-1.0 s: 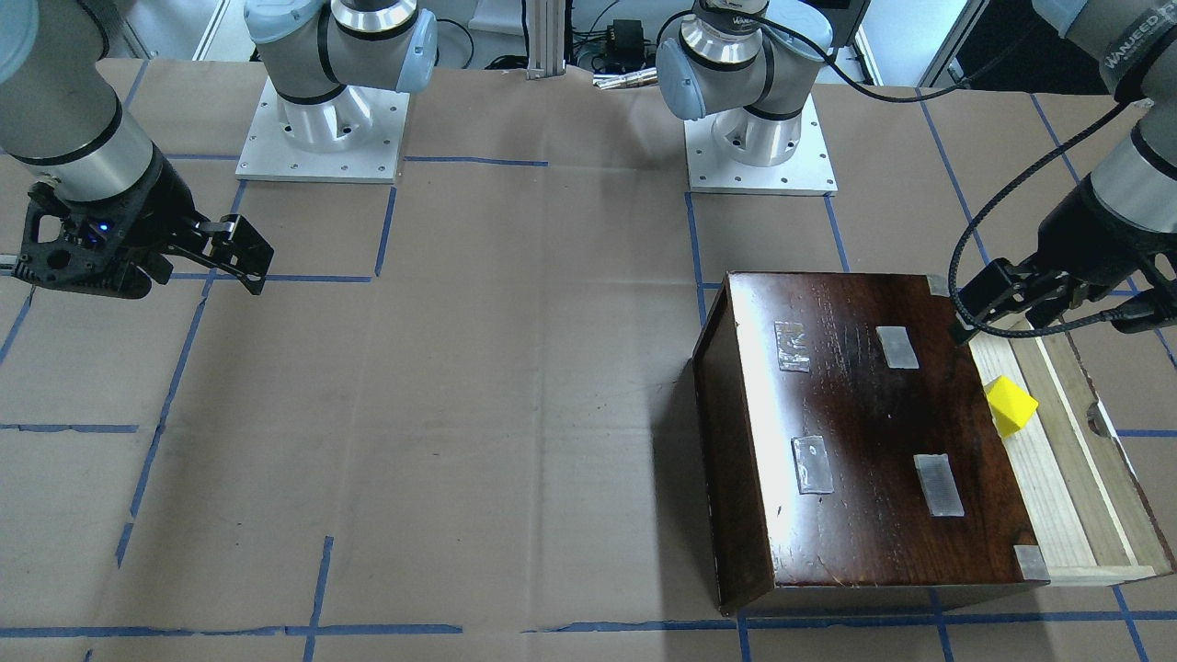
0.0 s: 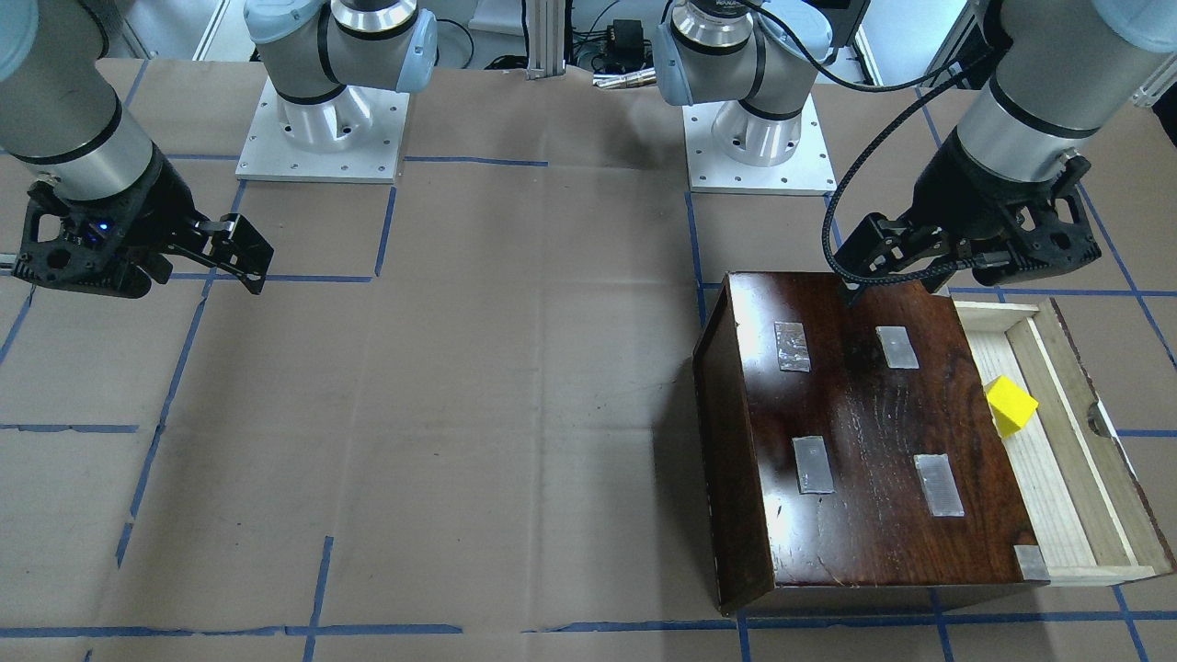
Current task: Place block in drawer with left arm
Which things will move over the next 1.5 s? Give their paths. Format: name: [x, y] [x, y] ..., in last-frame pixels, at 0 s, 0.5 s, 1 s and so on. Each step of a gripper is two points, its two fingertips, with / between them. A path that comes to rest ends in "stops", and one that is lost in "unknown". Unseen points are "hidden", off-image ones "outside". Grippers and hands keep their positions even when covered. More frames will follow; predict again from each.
robot's left gripper: [921, 287]/[845, 299] [877, 253]/[798, 261] [832, 237]/[748, 236] [825, 236]/[740, 232]

